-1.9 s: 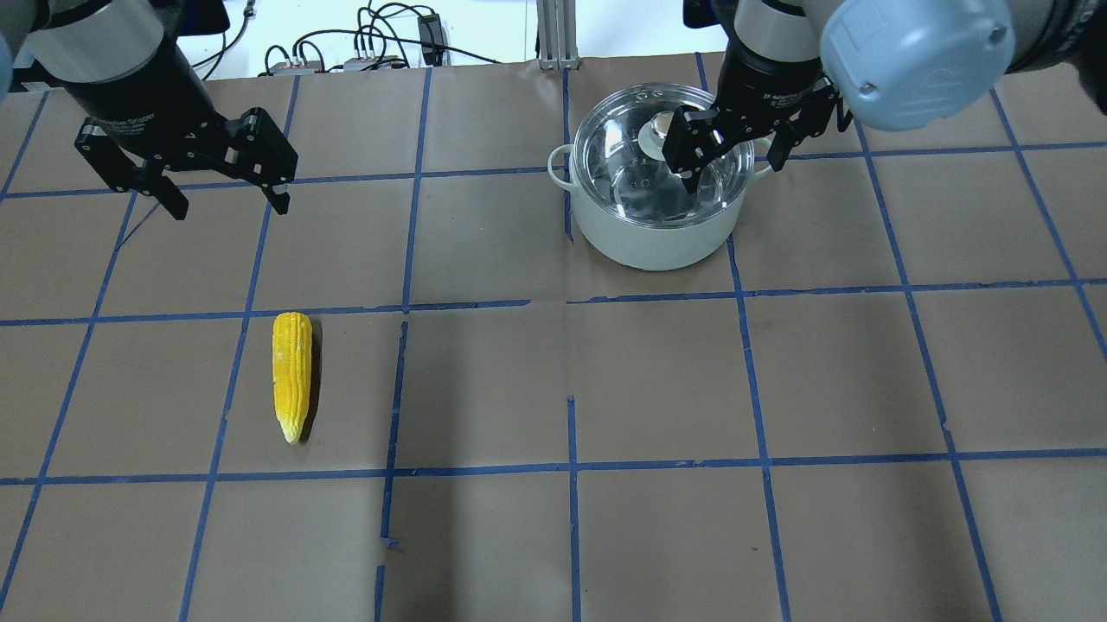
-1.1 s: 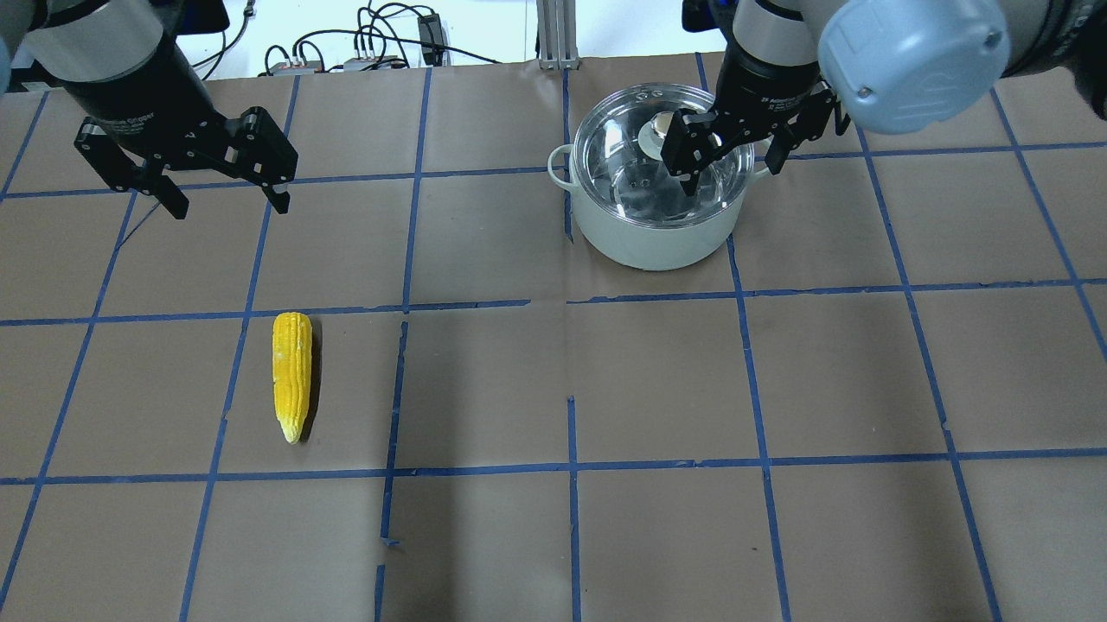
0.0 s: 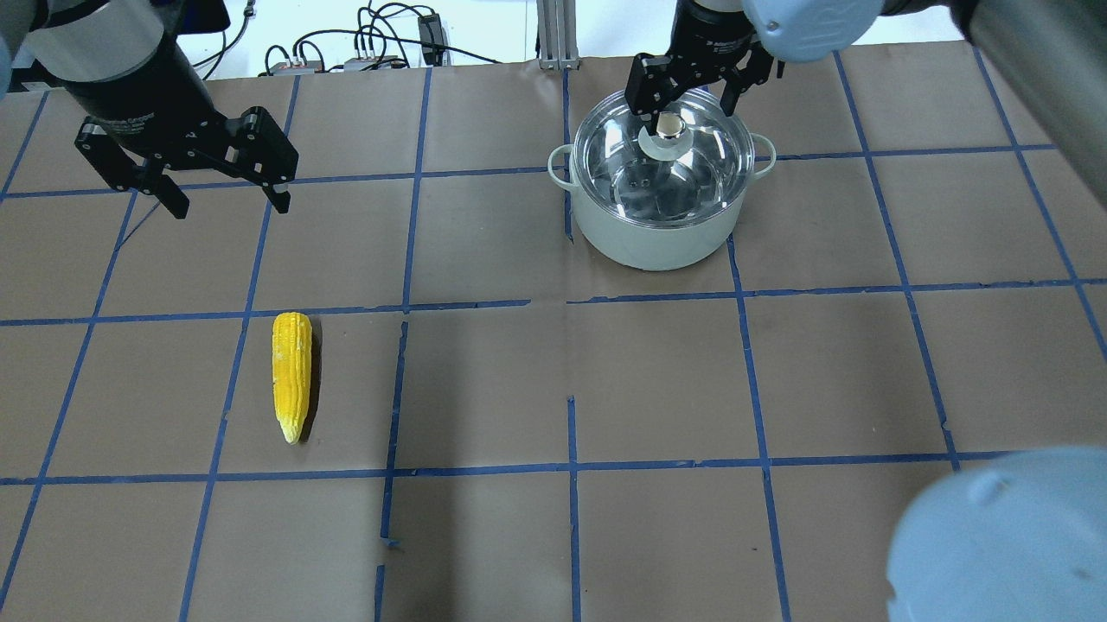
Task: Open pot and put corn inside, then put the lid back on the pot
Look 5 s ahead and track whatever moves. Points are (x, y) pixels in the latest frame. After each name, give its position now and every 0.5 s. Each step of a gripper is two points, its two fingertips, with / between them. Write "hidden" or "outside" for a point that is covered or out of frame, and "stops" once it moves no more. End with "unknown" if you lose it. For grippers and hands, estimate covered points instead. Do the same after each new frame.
glass pot lid: (662, 154) (662, 154) (662, 154) (662, 154) (662, 154) (706, 147) (772, 137) (801, 152) (792, 190) (790, 202) (783, 202)
robot's left gripper: (187, 209)/(281, 204) (187, 209)/(281, 204) (186, 209)/(280, 204) (187, 209)/(281, 204) (187, 210)/(281, 205) (187, 210)/(281, 205) (191, 229)/(281, 223) (214, 273)/(287, 266) (230, 321)/(293, 315) (256, 353)/(313, 348) (277, 353)/(304, 351)
robot's right gripper: (653, 133)/(723, 116) (624, 131)/(685, 116) (629, 133)/(686, 119) (636, 137)/(688, 124) (648, 141)/(682, 133) (679, 102)/(717, 94) (785, 85)/(829, 78) (788, 120)/(832, 112) (778, 163)/(821, 156) (776, 178)/(819, 171) (765, 179)/(808, 171)

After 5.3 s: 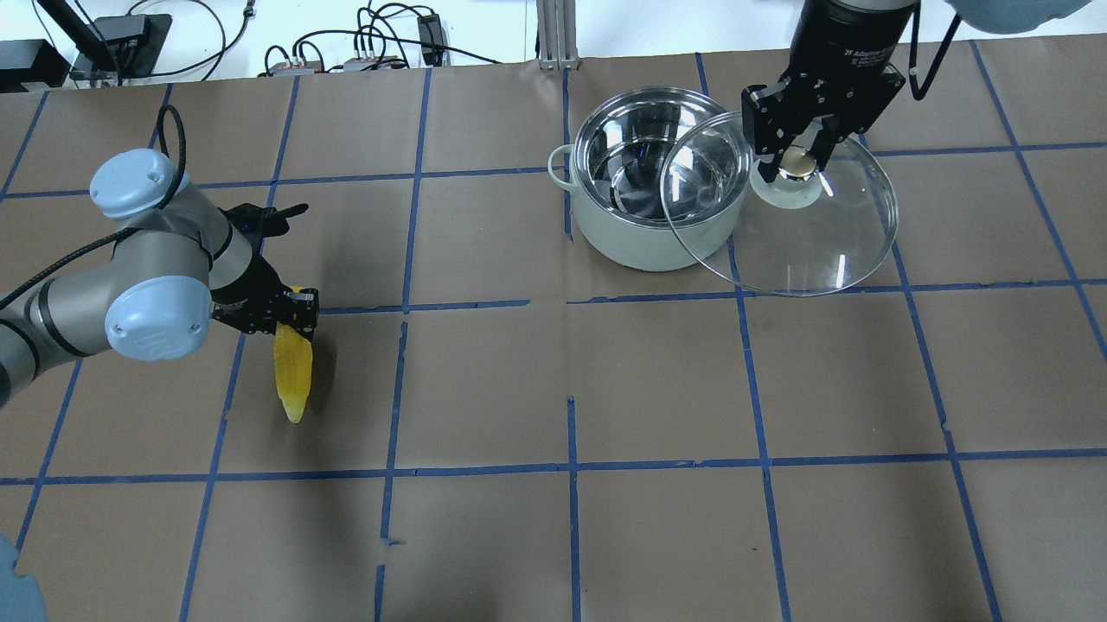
glass pot lid: (778, 202) (785, 204) (791, 209) (789, 231) (787, 235) (787, 237) (787, 231) (773, 205) (712, 164) (675, 154) (667, 152)
yellow corn cob: (294, 356) (371, 266) (494, 161) (591, 133) (625, 151) (647, 162) (670, 168) (652, 169) stops
robot's left gripper: (285, 332)/(307, 330) (359, 238)/(379, 237) (480, 133)/(499, 132) (578, 100)/(597, 98) (609, 121)/(627, 120) (604, 128)/(644, 126) (560, 103)/(624, 99) (430, 114)/(498, 110) (287, 154)/(369, 154) (231, 167)/(322, 171) (204, 189)/(293, 192)
robot's right gripper: (765, 179)/(808, 171) (771, 181)/(814, 172) (775, 185)/(818, 176) (774, 212)/(816, 202) (773, 214)/(816, 204) (772, 217)/(815, 208) (773, 213)/(816, 204) (763, 161)/(806, 151) (684, 145)/(721, 135) (659, 135)/(694, 126) (654, 135)/(687, 125)

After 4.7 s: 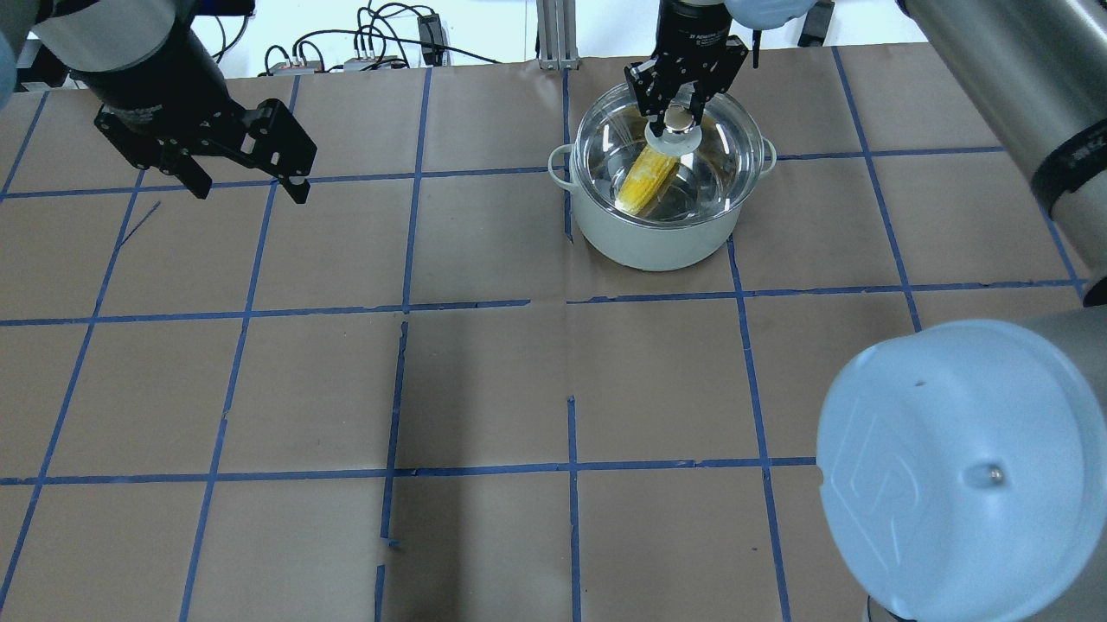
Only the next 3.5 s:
robot's right gripper: (656, 134)/(690, 125) (653, 135)/(686, 126) (651, 138)/(684, 129) (650, 138)/(683, 129) (650, 136)/(683, 127) (636, 126)/(692, 111) (646, 108)/(711, 89) (689, 136)/(765, 114)

